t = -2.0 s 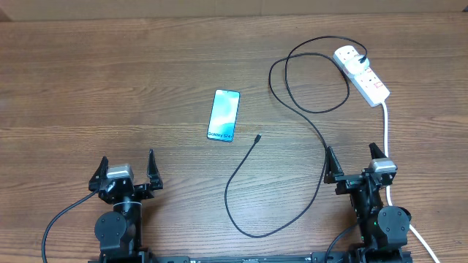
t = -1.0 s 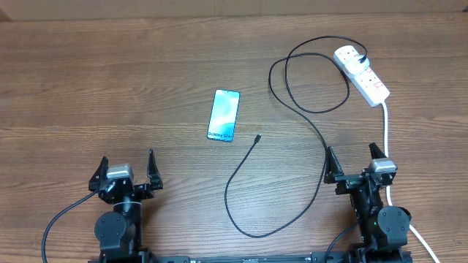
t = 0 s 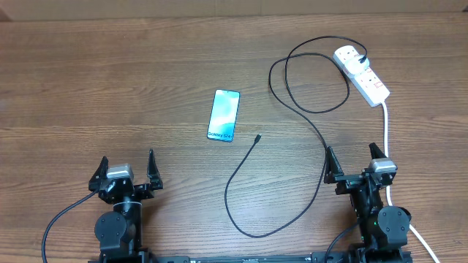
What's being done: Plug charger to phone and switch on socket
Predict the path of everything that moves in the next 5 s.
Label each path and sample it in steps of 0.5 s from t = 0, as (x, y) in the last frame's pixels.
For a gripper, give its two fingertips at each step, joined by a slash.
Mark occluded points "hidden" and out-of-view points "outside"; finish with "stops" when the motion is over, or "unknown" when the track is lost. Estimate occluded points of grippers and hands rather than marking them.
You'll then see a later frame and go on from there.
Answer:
robot's left gripper: (108, 158)/(148, 153) (120, 142)/(160, 148) (94, 147)/(144, 169) (119, 82)/(167, 106) (164, 82)/(206, 89) (194, 91)/(236, 97) (202, 101)/(240, 104) (203, 109)/(238, 111) (210, 97)/(243, 98) (209, 106)/(241, 108) (207, 114)/(239, 116)

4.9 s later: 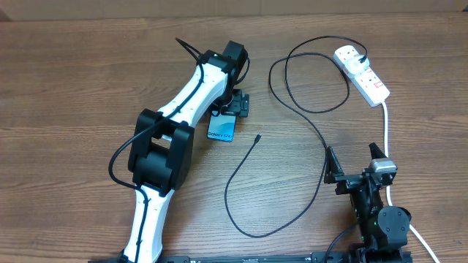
robot's left gripper: (207, 113)/(239, 115) (209, 115)/(240, 117) (208, 117)/(240, 118) (209, 117)/(239, 118) (209, 118)/(239, 119) (210, 120)/(236, 120) (210, 119)/(232, 120) (206, 122)/(228, 122) (206, 117)/(233, 117) stops

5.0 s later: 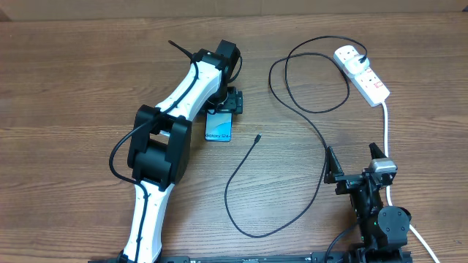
blue-screen Galaxy phone: (219, 116) (219, 116) (219, 117) (221, 123) (247, 119) (246, 80) (233, 71) (233, 71) (233, 71) (239, 74) hidden
robot's left gripper: (205, 114)/(233, 113) (206, 116)/(232, 115) (208, 118)/(228, 117) (210, 123)/(231, 122) (240, 121)/(258, 112) (243, 88)/(247, 68) (231, 80)/(232, 56) (231, 80)/(232, 56) (231, 80)/(232, 56) (237, 83)/(239, 58) (245, 86)/(248, 62)
robot's right gripper: (331, 149)/(370, 144) (331, 149)/(370, 144) (331, 149)/(370, 144) (331, 149)/(370, 144) (331, 149)/(370, 144) (331, 149)/(370, 144) (331, 149)/(370, 144) (312, 171)/(336, 145) (319, 125)/(351, 116) (255, 94)/(290, 98) (238, 78)/(272, 83)

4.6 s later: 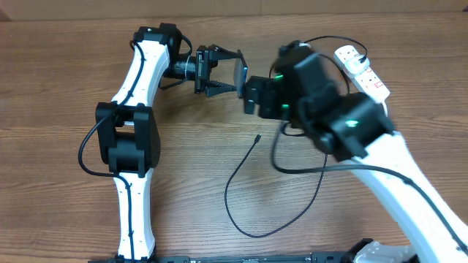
blue-screen Galaxy phone: (241, 75) hidden hidden hidden hidden hidden hidden (258, 70) (249, 75) (247, 76) (245, 75)
robot's left gripper: (239, 84)/(241, 59) (245, 87)/(248, 62) (246, 87)/(249, 62) (246, 88)/(249, 62) (246, 87)/(249, 62) (247, 88)/(250, 62) (248, 85)/(251, 57) (248, 84)/(251, 56) (248, 80)/(250, 59) (249, 78)/(251, 61) (249, 76)/(250, 63)
robot's right gripper: (246, 90)/(286, 94) (238, 76)/(271, 81) (244, 81)/(264, 83) (248, 80)/(259, 81) (250, 81)/(255, 82) (252, 82)/(252, 82) (261, 81)/(261, 81) (270, 74)/(270, 74) (257, 81)/(257, 81) stops

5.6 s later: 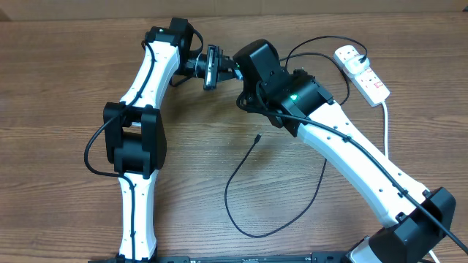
blue-screen Galaxy phone: (243, 75) (237, 76) (232, 77) (198, 61) (161, 80) stops
robot's left gripper: (250, 70)/(250, 69) (250, 65)/(250, 65) (231, 76)/(231, 76) (175, 47)/(175, 47) (158, 68)/(158, 68) stops
robot's right gripper: (251, 76)/(251, 82) (243, 60)/(251, 87) (292, 74)/(323, 95) (266, 97)/(299, 111) (259, 127)/(279, 134) (254, 140)/(265, 144) (254, 141)/(265, 145) (256, 142)/(261, 144) (252, 142)/(261, 145) (254, 145)/(259, 147) (254, 146)/(258, 147)

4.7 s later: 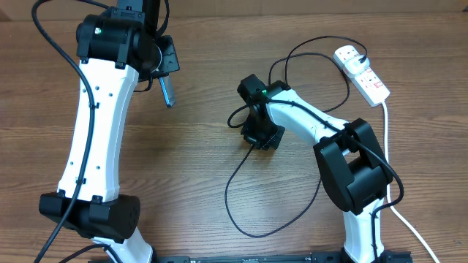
blue-screen Galaxy phone: (164, 80) (164, 80) (164, 80) (164, 80) (166, 77) (194, 43) (212, 31) (211, 41) (233, 55) (192, 58) (169, 74)
black charger cable: (309, 121) (309, 121) (309, 121) (309, 121) (309, 121) (305, 118) (297, 116) (295, 115) (287, 117) stops
robot's left gripper: (161, 67)/(161, 67) (161, 67)/(161, 67) (161, 67)/(161, 67) (161, 67)/(161, 67) (164, 66)/(164, 66) (200, 40)/(200, 40) (211, 20)/(211, 19) (213, 38)/(213, 38) (234, 51)/(234, 51) (191, 57)/(191, 57) (156, 73)/(156, 73)
robot's right gripper: (255, 145)/(259, 147) (250, 146)/(254, 148) (250, 146)/(254, 148) (252, 145)/(256, 146) (254, 143)/(254, 143) (252, 116)/(252, 116) (236, 118)/(236, 118) (237, 121)/(237, 121) (239, 132)/(239, 132) (244, 121)/(262, 121) (221, 117)/(250, 119)

